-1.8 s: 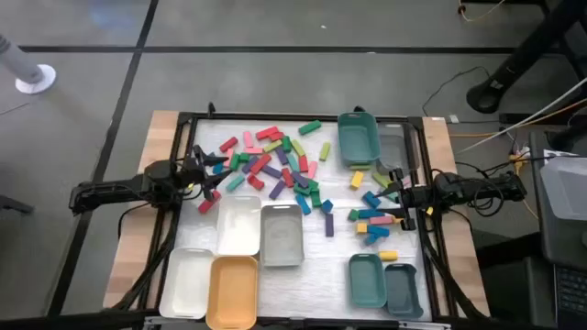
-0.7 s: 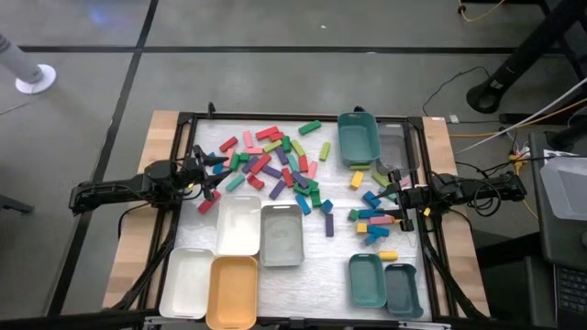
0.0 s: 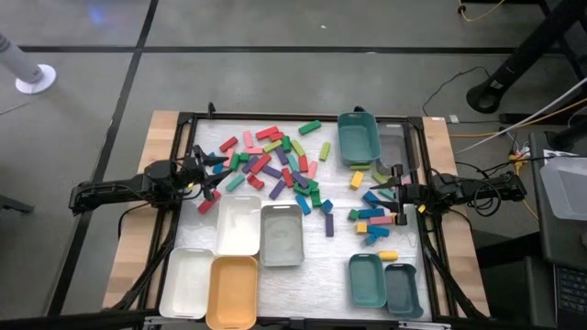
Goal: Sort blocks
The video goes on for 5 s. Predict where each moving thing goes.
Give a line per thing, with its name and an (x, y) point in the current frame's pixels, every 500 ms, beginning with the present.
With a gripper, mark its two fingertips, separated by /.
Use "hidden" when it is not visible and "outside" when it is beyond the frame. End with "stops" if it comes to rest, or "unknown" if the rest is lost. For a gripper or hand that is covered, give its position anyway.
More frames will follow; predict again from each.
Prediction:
robot's left gripper: (229, 159)/(232, 170) (219, 145)/(223, 155) (204, 131)/(212, 138) (208, 138)/(216, 146) (209, 140)/(217, 146) (212, 144)/(219, 152) (212, 151)/(218, 159) (209, 149)/(215, 157) (210, 150)/(216, 158) (210, 155)/(215, 163) (211, 157)/(214, 161)
robot's right gripper: (370, 201)/(370, 189) (370, 199)/(370, 187) (370, 193)/(371, 182) (373, 189)/(373, 177) (373, 189)/(373, 178) stops

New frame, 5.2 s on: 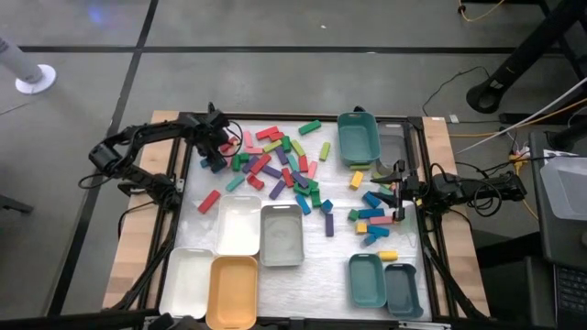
blue block: (208, 160) (216, 163) (228, 197) hidden hidden hidden hidden (250, 215) stops
robot's left gripper: (211, 156)/(214, 160) (219, 157)/(222, 160) (233, 193)/(235, 196) (246, 209)/(248, 214) (247, 205)/(249, 211) (248, 200)/(252, 210) (257, 201)/(261, 211) (265, 200)/(267, 211) stops
robot's right gripper: (370, 193)/(370, 182) (370, 193)/(370, 182) (370, 193)/(370, 182) (370, 193)/(370, 181) (371, 190)/(371, 179) (373, 191)/(373, 180) (373, 180)/(376, 171) (366, 197)/(372, 190) (367, 197)/(374, 190) (369, 201)/(375, 194) (367, 201)/(371, 196)

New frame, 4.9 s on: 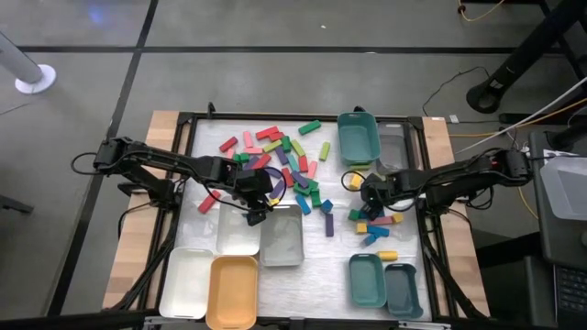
blue block: hidden (345, 188) (329, 181) (322, 178) (320, 178) (318, 177) (317, 174) (316, 171) stops
robot's left gripper: (265, 200)/(268, 210) (276, 199)/(279, 207) (297, 178)/(301, 183) (302, 167)/(307, 171) (305, 165)/(309, 170) (313, 169)/(318, 173) (310, 172)/(315, 176) (310, 169)/(316, 172) (311, 165)/(316, 168) stops
robot's right gripper: (370, 203)/(375, 198) (340, 191)/(343, 184) (321, 183)/(322, 175) (321, 178)/(322, 169) (319, 177)/(320, 168) (314, 180)/(315, 171) (314, 175)/(316, 167) (312, 174)/(314, 165) stops

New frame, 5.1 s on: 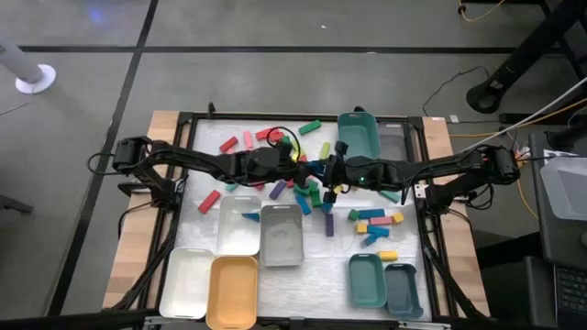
blue block: (315, 168) (315, 168) (307, 163) (255, 202) hidden hidden hidden hidden (244, 227) stops
blue block: (327, 206) (327, 206) (327, 206) (327, 206) (327, 206) (325, 208) (324, 205) (322, 202) (321, 202) (307, 195) (289, 178)
robot's left gripper: (312, 164)/(318, 167) (315, 165)/(319, 167) (306, 160)/(309, 164) (254, 199)/(255, 205) (245, 215)/(248, 223) (246, 217)/(249, 227) (247, 217)/(250, 227) (248, 217)/(250, 227) (258, 212)/(260, 223) (277, 199)/(282, 207) (266, 177)/(272, 184)
robot's right gripper: (309, 172)/(311, 164) (311, 173)/(313, 163) (310, 176)/(314, 161) (325, 194)/(325, 180) (328, 206)/(325, 193) (329, 208)/(325, 195) (332, 213)/(327, 200) (325, 209)/(324, 196) (326, 205)/(325, 198) (311, 198)/(311, 191) (291, 180)/(290, 172)

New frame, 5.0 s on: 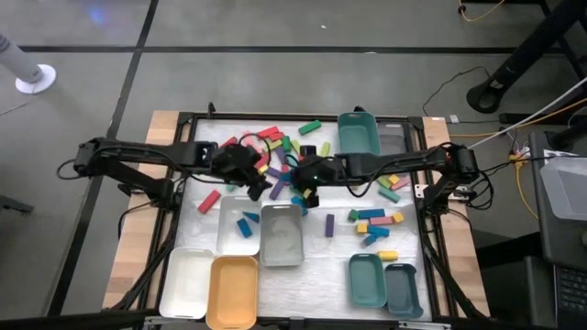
blue block: (289, 178) (281, 170) (276, 167) (275, 166) (241, 203) (240, 218) (249, 220) stops
robot's left gripper: (266, 177)/(272, 184) (273, 166)/(279, 173) (275, 165)/(280, 171) (272, 167)/(276, 171) (235, 202)/(238, 208) (236, 213)/(239, 220) (237, 213)/(241, 223) (238, 212)/(242, 222) stops
robot's right gripper: (291, 180)/(290, 172) (282, 173)/(283, 165) (278, 171)/(279, 162) (280, 174)/(281, 159) (312, 173)/(312, 158) (321, 191)/(320, 177) (319, 200)/(314, 188) (315, 200)/(310, 187) (315, 196)/(311, 187) stops

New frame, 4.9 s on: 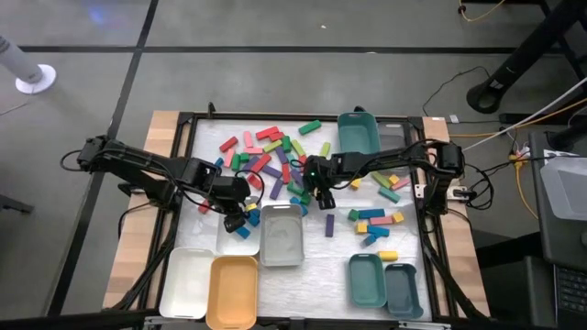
green block: hidden hidden hidden hidden (293, 151) (305, 129) (351, 128) (358, 136) (364, 143) stops
robot's left gripper: (239, 209)/(243, 218) (239, 209)/(243, 218) (239, 208)/(243, 218) (244, 195)/(249, 205) (247, 170)/(253, 179) (239, 142)/(246, 149) (231, 131)/(238, 138) (230, 135)/(238, 141) (228, 137)/(235, 143) stops
robot's right gripper: (313, 195)/(311, 183) (316, 188)/(316, 177) (317, 191)/(317, 180) (320, 188)/(319, 182) (326, 169)/(326, 162) (347, 150)/(348, 143) (363, 136)/(366, 129) (360, 137)/(366, 127) stops

